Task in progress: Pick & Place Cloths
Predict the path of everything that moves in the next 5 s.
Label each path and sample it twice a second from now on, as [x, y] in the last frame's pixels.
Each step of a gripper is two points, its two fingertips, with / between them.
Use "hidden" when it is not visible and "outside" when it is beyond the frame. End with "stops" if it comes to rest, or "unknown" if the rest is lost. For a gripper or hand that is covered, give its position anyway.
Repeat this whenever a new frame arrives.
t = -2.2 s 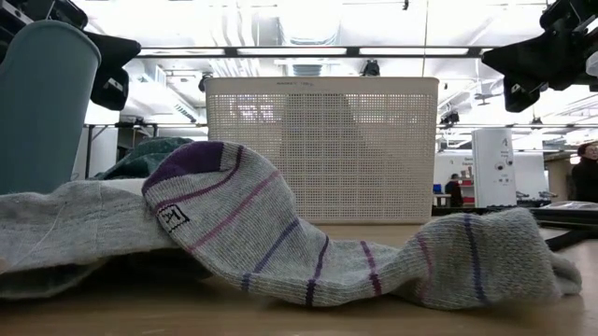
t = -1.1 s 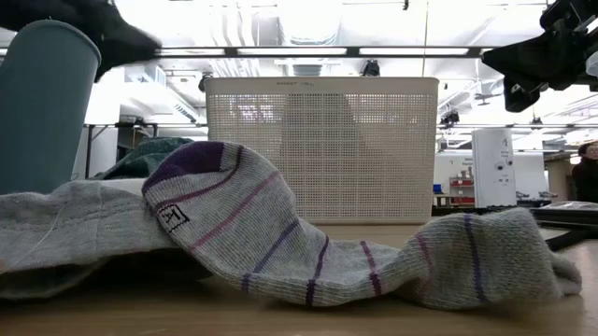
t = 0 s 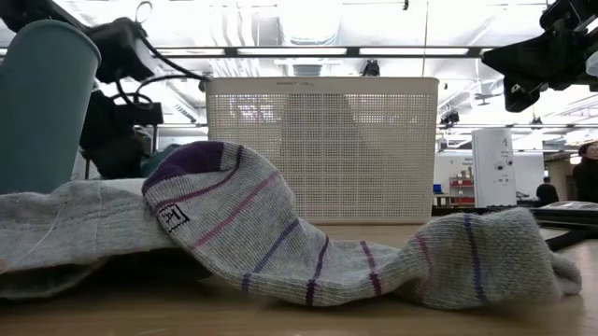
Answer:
dark green cloth: [157, 179] [157, 175] [165, 123] [189, 74] [230, 37] [294, 37] hidden hidden hidden hidden hidden
robot's left gripper: [148, 195]/[155, 199] [167, 174]/[168, 174] [176, 76]/[177, 76] [194, 26]/[194, 26] outside outside [297, 73]/[298, 74] [283, 65]/[288, 65] [239, 41]/[248, 37] [221, 63]/[229, 59] [196, 100]/[205, 97]

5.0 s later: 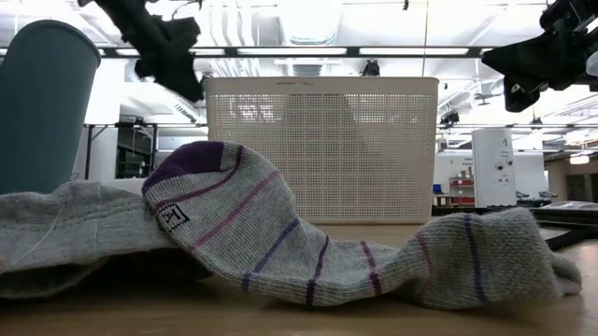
white sock: hidden hidden hidden hidden hidden hidden hidden hidden [142, 174] [150, 88] [102, 34]
robot's left gripper: [196, 100]/[205, 97] [181, 134]/[187, 132] [177, 148]/[183, 145] [179, 148]/[183, 145] [169, 168]/[173, 165] [169, 188]/[171, 184] [157, 208]/[163, 205] [169, 206]/[170, 206] [171, 170]/[171, 170] [151, 13]/[150, 13] outside

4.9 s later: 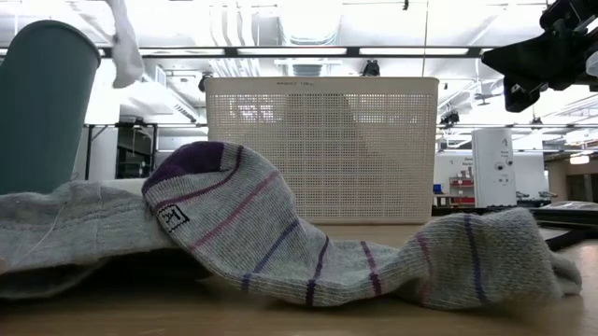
white sock: [123, 35] [17, 28] [43, 79] [69, 130] hidden hidden hidden hidden hidden hidden hidden
white sock with round logo: [145, 198] [145, 198] [145, 198] [145, 198] [145, 198] [145, 198] [145, 198] [145, 198] [145, 198] [145, 201] [159, 189]
robot's left gripper: outside outside outside outside outside outside [92, 8]/outside [223, 79]/[226, 54] [250, 144]/[251, 129] [240, 217]/[235, 211] [274, 201]/[274, 201]

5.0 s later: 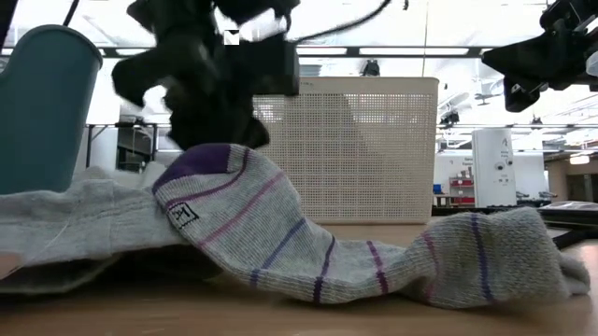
white sock with round logo: [159, 189] [185, 121] [122, 60] [42, 23] hidden hidden hidden hidden hidden hidden hidden
gray garment with tag: [101, 234] [101, 234] [101, 234] [101, 234] [101, 234] [101, 234] [101, 234] [101, 234] [107, 233] [123, 231] [178, 201]
gray sock with purple stripes: [356, 243] [356, 243] [356, 243] [356, 243] [356, 243] [356, 243] [356, 243] [356, 243] [364, 243] [383, 244] [419, 245]
robot's left gripper: [274, 201]/[274, 201] [263, 49]/[263, 49] outside outside outside outside [227, 102]/[228, 78] [252, 178]/[250, 148] [271, 234]/[272, 209] [287, 229]/[287, 226] [295, 86]/[294, 85]

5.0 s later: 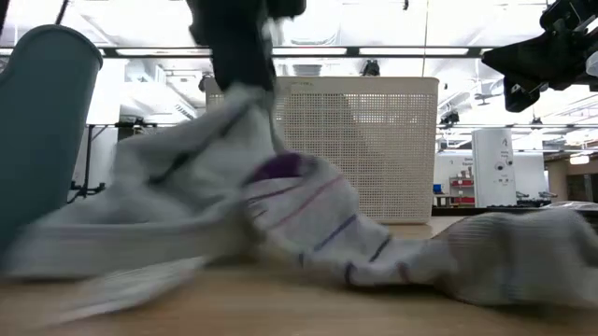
gray garment with tag: [178, 201] [149, 7] hidden [297, 5] hidden [557, 54] [574, 147] [587, 177] stops
gray sock with purple stripes: [419, 245] [441, 253] [441, 253] [441, 253] [441, 253] [441, 253] [441, 253] [441, 253] [441, 253] [441, 253] [435, 254]
robot's left gripper: [295, 86]/[294, 85] outside outside outside outside outside outside outside outside [362, 121]/[371, 77] [369, 213]/[381, 202]

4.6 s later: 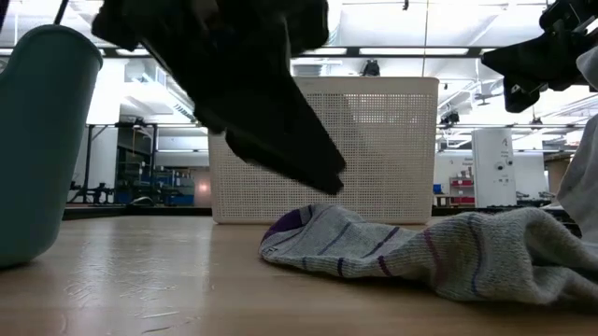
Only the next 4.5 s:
robot's left gripper: [371, 155]/[384, 119] [367, 219]/[376, 212] [337, 66]/[337, 65] outside outside outside [218, 33]/[218, 32] outside [125, 3]/[123, 0] [115, 36]/[112, 34]

